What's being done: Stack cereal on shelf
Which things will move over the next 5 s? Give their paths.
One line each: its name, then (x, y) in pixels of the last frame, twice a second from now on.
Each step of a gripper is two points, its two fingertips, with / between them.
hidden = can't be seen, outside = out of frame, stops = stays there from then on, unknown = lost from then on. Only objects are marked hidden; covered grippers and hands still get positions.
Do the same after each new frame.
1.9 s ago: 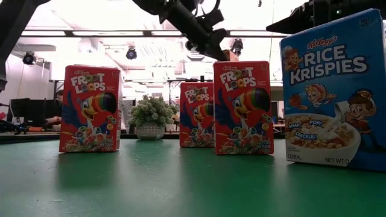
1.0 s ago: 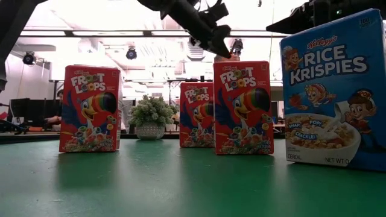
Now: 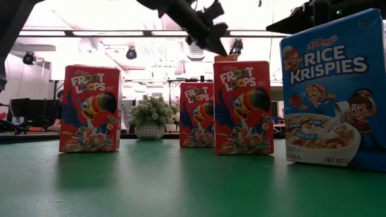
robot's left gripper: (225, 54)/(225, 54) (221, 39)/(221, 39) (198, 8)/(198, 8) (171, 14)/(171, 14) (171, 13)/(171, 13) (171, 12)/(171, 12) (171, 12)/(171, 12) (170, 19)/(170, 19) (173, 28)/(173, 28) stops
robot's right gripper: (266, 29)/(266, 29) (265, 33)/(265, 33) (260, 36)/(260, 36) (246, 47)/(246, 47) (240, 61)/(240, 61) (237, 70)/(237, 70) (235, 72)/(235, 72) (239, 45)/(239, 45) (272, 36)/(272, 36) (324, 40)/(324, 40) (320, 35)/(314, 45)

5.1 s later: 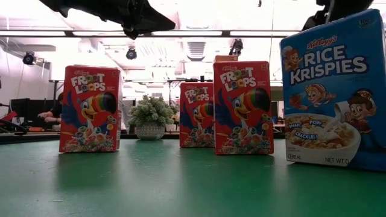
blue Rice Krispies box: hidden hidden hidden hidden hidden (304, 33) (275, 37) (270, 57) (266, 71) stops
robot's right gripper: (328, 40)/(316, 54) (353, 56)/(328, 73) (353, 78)/(331, 88) (349, 73)/(332, 81) (342, 45)/(330, 54) outside/(298, 10) (272, 21)/(269, 24) (267, 46)/(266, 47) (264, 67)/(264, 68) (265, 61)/(265, 63) (252, 30)/(255, 34)

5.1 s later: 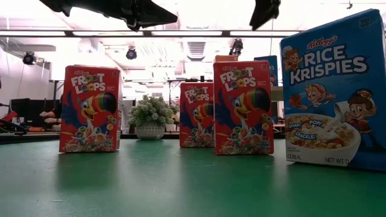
robot's right gripper: (251, 26)/(253, 30) (264, 33)/(265, 35) (265, 62)/(265, 63) (272, 68)/(272, 68) (269, 75)/(269, 75) (260, 86)/(260, 86) (263, 87)/(264, 86) (270, 83)/(270, 83) (284, 78)/(284, 78) (269, 69)/(269, 69) (265, 74)/(265, 74)

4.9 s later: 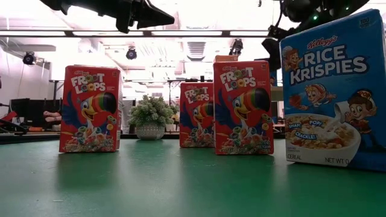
robot's right gripper: (264, 71)/(264, 71) (268, 78)/(268, 78) (266, 79)/(266, 79) (261, 72)/(261, 72) (276, 73)/(277, 73) (272, 72)/(272, 72) (273, 74)/(273, 74) (273, 76)/(273, 76) (276, 82)/(276, 82) (269, 90)/(270, 90) (261, 89)/(261, 89)

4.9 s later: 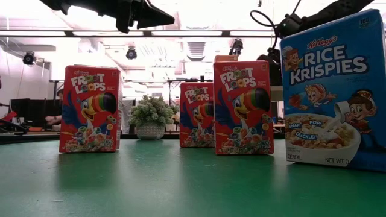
red Froot Loops box: (200, 115) (200, 115) (200, 115) (200, 115) (200, 115) (200, 115) (200, 115) (200, 115) (199, 114) (201, 105) (222, 67)
robot's left gripper: (173, 20)/(173, 20) (173, 20)/(173, 20) (173, 19)/(173, 19) (174, 17)/(174, 17) (177, 16)/(177, 16) (179, 44)/(179, 44) (181, 47)/(181, 47) (180, 38)/(180, 38) (179, 33)/(179, 33) (180, 29)/(180, 29) outside
robot's right gripper: (264, 88)/(264, 88) (256, 90)/(257, 90) (257, 75)/(257, 75) (251, 44)/(251, 44) (253, 38)/(253, 38) (233, 37)/(233, 37) (210, 50)/(210, 51) (203, 77)/(206, 81) (203, 89)/(206, 90) (202, 87)/(204, 88) (232, 36)/(232, 41)

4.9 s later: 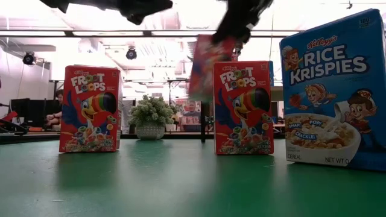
red Froot Loops box: (212, 69) (262, 59) (293, 57) (294, 63) hidden hidden hidden hidden hidden hidden hidden
robot's left gripper: (171, 4)/(171, 4) outside outside outside outside outside outside stops
robot's right gripper: (218, 43)/(218, 49) (282, 31)/(285, 33) (294, 39)/(298, 39) (290, 48)/(297, 47) (284, 46)/(292, 46) (270, 22)/(275, 28) (305, 35)/(306, 38) (308, 57)/(308, 57) (306, 66)/(306, 66) (306, 71)/(306, 71) (298, 71)/(298, 71)

